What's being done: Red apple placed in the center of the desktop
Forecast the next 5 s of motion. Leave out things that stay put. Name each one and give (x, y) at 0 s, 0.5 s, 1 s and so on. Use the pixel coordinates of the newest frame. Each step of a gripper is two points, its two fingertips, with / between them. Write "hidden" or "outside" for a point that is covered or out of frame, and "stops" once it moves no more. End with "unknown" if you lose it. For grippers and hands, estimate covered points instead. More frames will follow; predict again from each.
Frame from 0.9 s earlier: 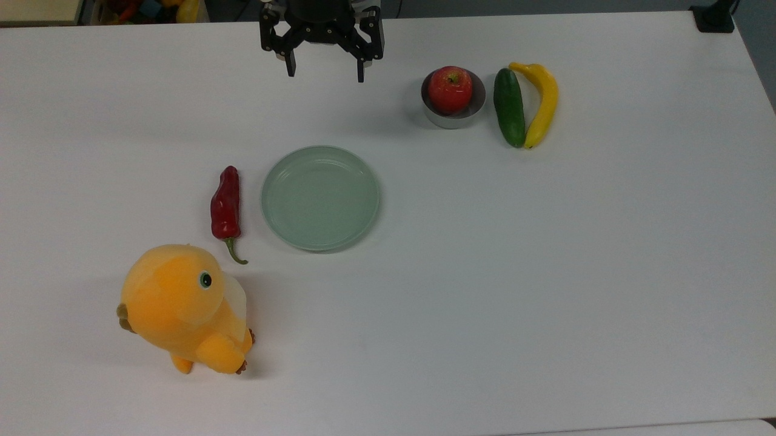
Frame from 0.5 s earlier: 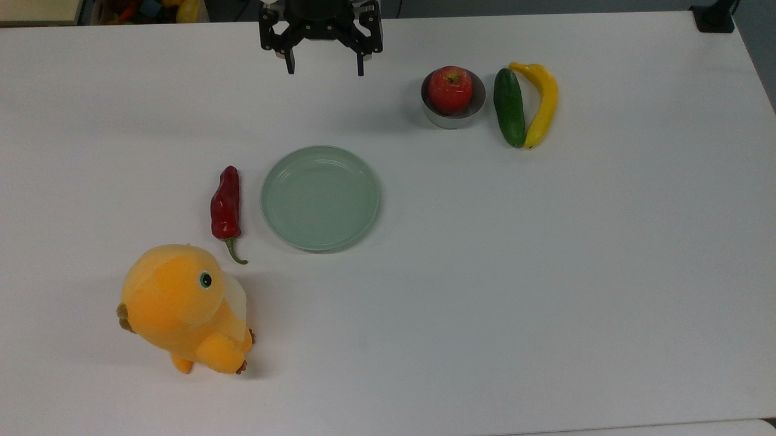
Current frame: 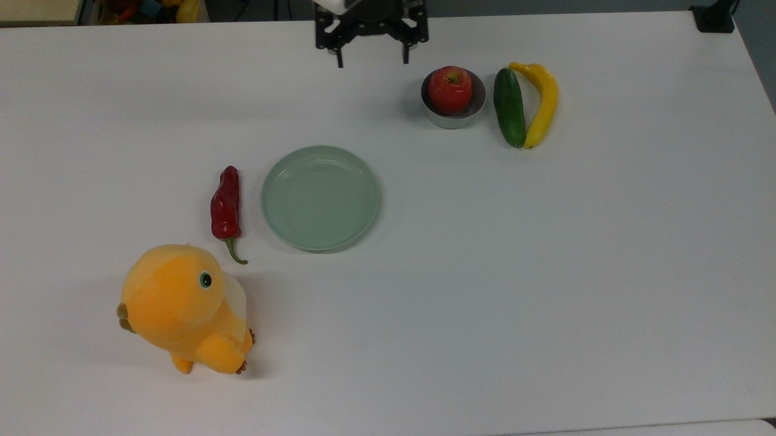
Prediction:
red apple: (450, 90) (450, 90) (450, 90) (450, 90) (450, 90) (449, 90) (446, 91) (437, 81) (420, 83) (426, 124) (433, 148)
gripper: (343, 64)/(402, 60) (404, 54)/(455, 43) (415, 54)/(458, 31) (425, 59)/(465, 33) (433, 82)/(469, 56) (433, 95)/(463, 72) (435, 94)/(460, 76) (433, 91)/(458, 73) (402, 74)/(431, 55) (413, 134)/(449, 126) (420, 140)/(457, 136)

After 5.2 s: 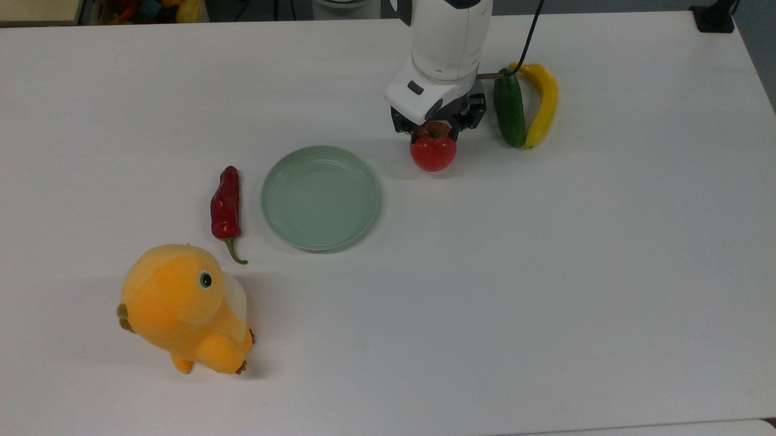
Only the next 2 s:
red apple: (433, 147) (419, 149) stops
gripper: (416, 139)/(453, 137) (401, 140)/(437, 137) (393, 142)/(443, 136) (374, 137)/(431, 135) (288, 66)/(353, 71)

